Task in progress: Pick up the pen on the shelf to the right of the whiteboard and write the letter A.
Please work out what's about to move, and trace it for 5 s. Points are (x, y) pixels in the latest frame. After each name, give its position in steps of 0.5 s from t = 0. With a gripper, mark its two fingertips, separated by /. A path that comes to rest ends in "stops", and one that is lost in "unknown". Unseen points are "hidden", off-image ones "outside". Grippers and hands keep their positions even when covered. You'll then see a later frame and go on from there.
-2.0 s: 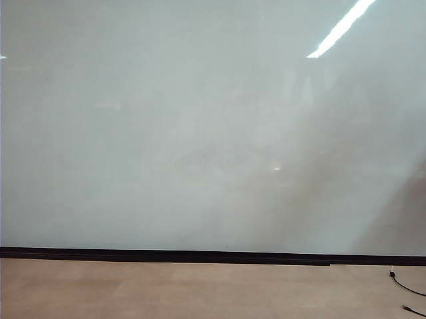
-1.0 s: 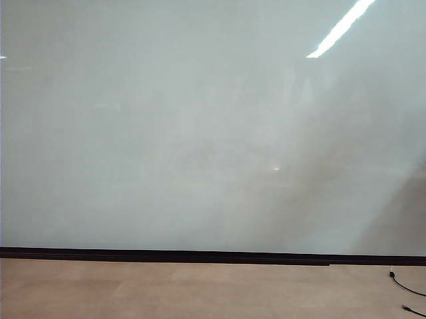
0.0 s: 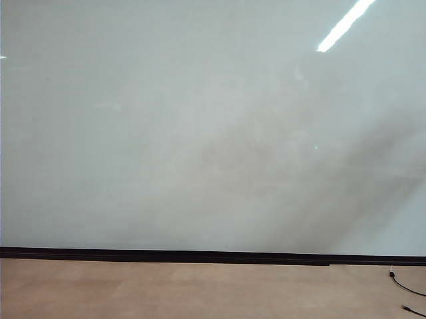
white marker pen with black tip: hidden (389, 60) (309, 66) (268, 86) (244, 94) (245, 103) (244, 109) (244, 110) (247, 105) (249, 100) (254, 85)
robot's right gripper: outside (407, 46)/(412, 46) (316, 48)/(321, 48) (266, 70)/(270, 70) (245, 79)/(249, 78) (246, 91)/(250, 90) (248, 93)/(251, 92) (247, 98)/(251, 97) (249, 94)/(252, 93) (251, 88)/(255, 88) (258, 72)/(261, 71)

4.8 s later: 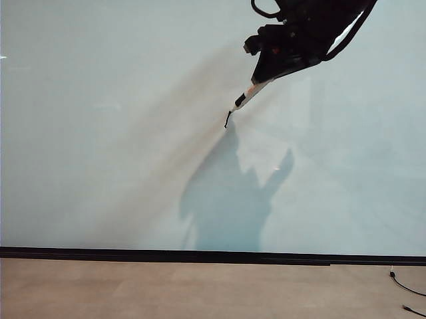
white marker pen with black tip: (252, 92) (257, 77) (262, 55) (266, 39) (275, 32) (279, 36) (271, 46) (265, 53) (262, 60) (265, 59) (267, 61)
robot's right gripper: (254, 79)/(258, 78) (260, 63)/(264, 63) (269, 42)/(273, 41) (271, 20)/(274, 19) (267, 12)/(270, 11) (291, 17)/(296, 17) (273, 40)/(277, 41) (272, 38)/(276, 40) (267, 50)/(270, 51) (271, 45)/(275, 47) (274, 52)/(278, 54)

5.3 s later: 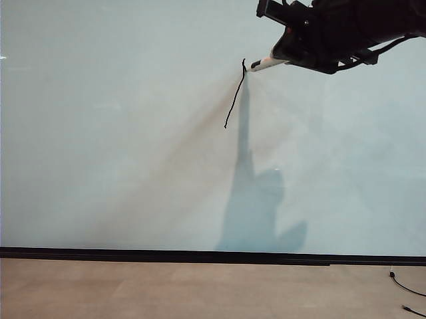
white marker pen with black tip: (268, 63) (276, 75) (285, 80) (287, 86) (292, 95) (296, 103) (302, 106) (309, 89) (278, 76) (250, 83) (251, 83)
robot's right gripper: (275, 54)/(279, 56) (282, 66)/(286, 68) (289, 69)/(293, 71) (294, 78)/(298, 79) (298, 85)/(303, 86) (303, 93)/(307, 94) (308, 102)/(313, 102) (312, 84)/(317, 85) (278, 60)/(283, 60) (247, 73)/(251, 73) (252, 72)/(257, 72)

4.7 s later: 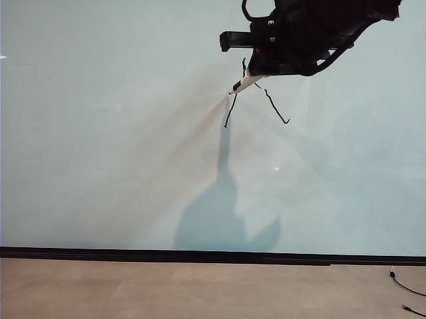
white marker pen with black tip: (248, 82) (252, 83) (265, 80) (277, 75) (303, 56) (374, 23) (422, 49) (421, 89) (416, 106) (422, 123) hidden
robot's right gripper: (248, 70)/(253, 70) (254, 74)/(258, 74) (266, 69)/(271, 69) (280, 60)/(285, 59) (282, 54)/(287, 54) outside outside outside outside outside outside

